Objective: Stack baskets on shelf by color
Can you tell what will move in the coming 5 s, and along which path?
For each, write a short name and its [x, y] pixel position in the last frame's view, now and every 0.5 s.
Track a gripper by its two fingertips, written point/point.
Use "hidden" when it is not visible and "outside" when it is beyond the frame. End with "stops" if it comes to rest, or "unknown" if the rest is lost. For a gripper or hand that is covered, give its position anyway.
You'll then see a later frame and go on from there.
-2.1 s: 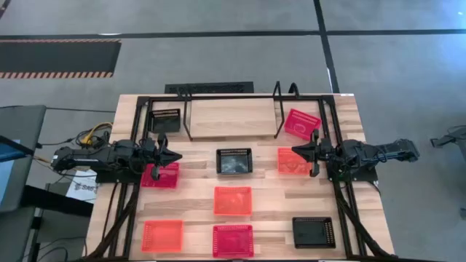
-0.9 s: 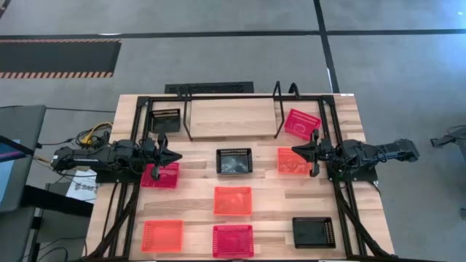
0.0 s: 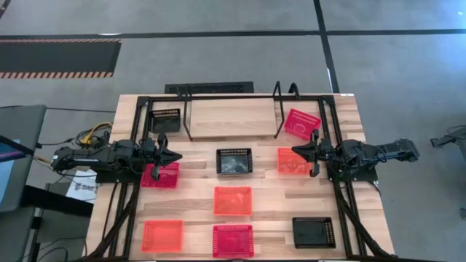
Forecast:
robot's left gripper: [182, 157]/[182, 157] [182, 155]/[182, 155] [182, 147]/[182, 147] [179, 142]/[179, 142] [173, 131]/[173, 131] [164, 136]/[164, 136] [160, 138]/[163, 143] [163, 166]/[164, 168] [163, 164]/[162, 171] [166, 161]/[165, 168] [167, 161]/[167, 167]
robot's right gripper: [291, 149]/[291, 147] [291, 149]/[291, 147] [291, 149]/[291, 147] [299, 136]/[298, 134] [322, 120]/[321, 119] [319, 111]/[319, 109] [314, 121]/[312, 113] [312, 125]/[309, 117] [312, 125]/[309, 117] [308, 127]/[305, 119] [307, 128]/[304, 120]

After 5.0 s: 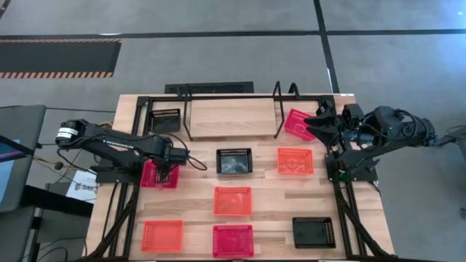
pink plastic basket: [160, 175] [177, 168] [194, 162] [208, 150] [218, 135] [226, 122] [223, 117] stops
robot's left gripper: [167, 161]/[167, 167] [166, 167]/[166, 170] [184, 159]/[184, 159] [220, 129]/[220, 129] [221, 123]/[221, 123] [217, 120]/[217, 120] [214, 115]/[214, 115] [213, 114]/[213, 114] [210, 119]/[210, 119] [214, 111]/[216, 112] [215, 104]/[221, 106]

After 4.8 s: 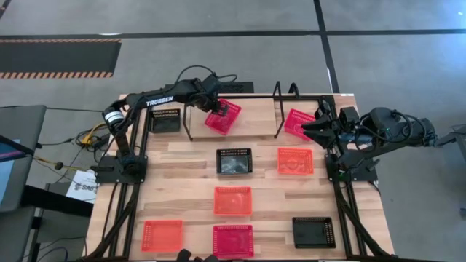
robot's left gripper: [213, 107]/[219, 109] [220, 94]/[221, 95] [204, 106]/[204, 106] [174, 119]/[174, 119] [164, 128]/[164, 128] stops
robot's right gripper: [304, 133]/[302, 126] [297, 127]/[297, 127] [264, 131]/[264, 131] [242, 135]/[242, 135] [234, 137]/[234, 137] [240, 123]/[240, 123] [243, 123]/[243, 123] [238, 124]/[238, 124] [238, 131]/[238, 131] [239, 124]/[239, 124] [234, 115]/[234, 115]

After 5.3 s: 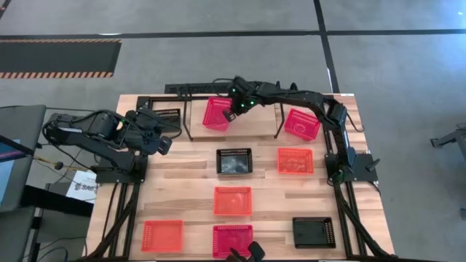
pink plastic basket: [217, 114] [217, 114] [217, 114] [216, 113] [208, 111] stops
robot's left gripper: [164, 128]/[164, 128] [164, 128]/[164, 128] [164, 127]/[164, 127] [164, 128]/[164, 128] [165, 128]/[165, 128] [165, 128]/[165, 128] [167, 128]/[167, 128] [207, 138]/[207, 139] [207, 123]/[206, 131] [208, 121]/[206, 128] [206, 120]/[204, 127]
robot's right gripper: [231, 111]/[231, 111] [223, 104]/[223, 104] [217, 115]/[217, 115] [232, 119]/[232, 119] [228, 117]/[228, 117] [214, 109]/[214, 109] [213, 118]/[213, 118] [248, 120]/[248, 120] [266, 144]/[266, 144] [263, 152]/[263, 152] [264, 154]/[264, 154]

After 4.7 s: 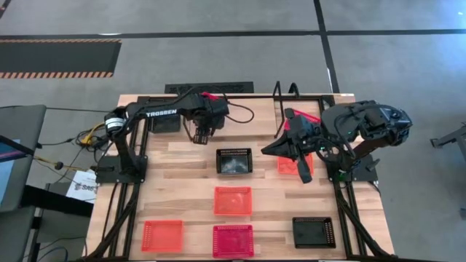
robot's left gripper: [208, 123]/[206, 130] [205, 118]/[203, 125] [205, 120]/[203, 126] [205, 127]/[205, 128] [209, 133]/[209, 133] [210, 131]/[210, 132] [209, 125]/[209, 131] [207, 119]/[208, 127] [212, 137]/[212, 146] [186, 130]/[188, 140] [164, 127]/[169, 135]

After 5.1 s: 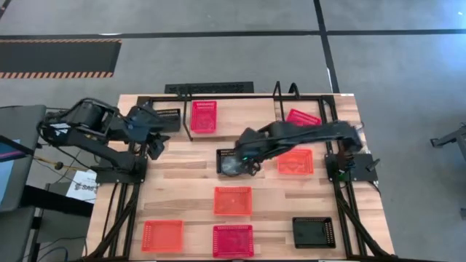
black plastic basket: [234, 161] [234, 161] [234, 161] [234, 161] [236, 163] [236, 147] [238, 131] [246, 125] [254, 120] [260, 115] [259, 114]
robot's right gripper: [255, 152]/[257, 150] [250, 163]/[256, 160] [250, 167]/[256, 165] [247, 161]/[253, 158] [249, 170]/[255, 168] [251, 162]/[252, 162] [255, 106]/[255, 106] [254, 101]/[254, 101] [261, 108]/[261, 108] [262, 103]/[262, 103] [261, 102]/[261, 101]

